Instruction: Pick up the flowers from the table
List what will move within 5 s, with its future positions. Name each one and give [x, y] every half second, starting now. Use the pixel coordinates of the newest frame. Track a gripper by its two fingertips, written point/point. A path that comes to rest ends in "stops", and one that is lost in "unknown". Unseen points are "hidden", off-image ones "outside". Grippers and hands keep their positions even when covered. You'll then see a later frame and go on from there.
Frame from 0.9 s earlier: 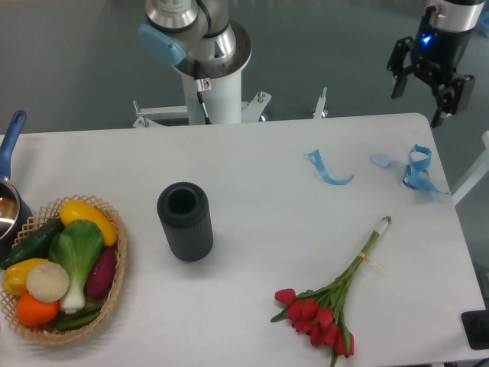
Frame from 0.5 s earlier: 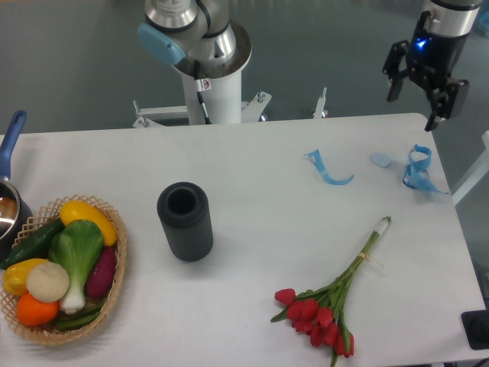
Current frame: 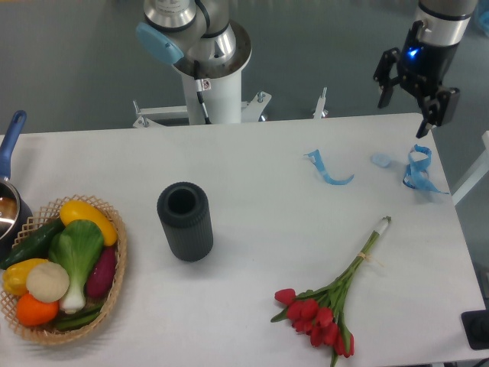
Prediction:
red tulip bouquet: [330, 301] [330, 301] [330, 301] [330, 301] [330, 301] [330, 301] [330, 301] [331, 302] [336, 302] [331, 290] [322, 257]
gripper: [418, 134]/[383, 107] [392, 172]/[354, 146] [382, 234]/[340, 211] [372, 266]/[332, 241] [381, 289]/[343, 264] [368, 293]/[332, 268] [356, 297]/[323, 271] [348, 294]/[333, 283] [353, 289]/[344, 283] [346, 266]/[335, 261] [316, 231]/[303, 226]

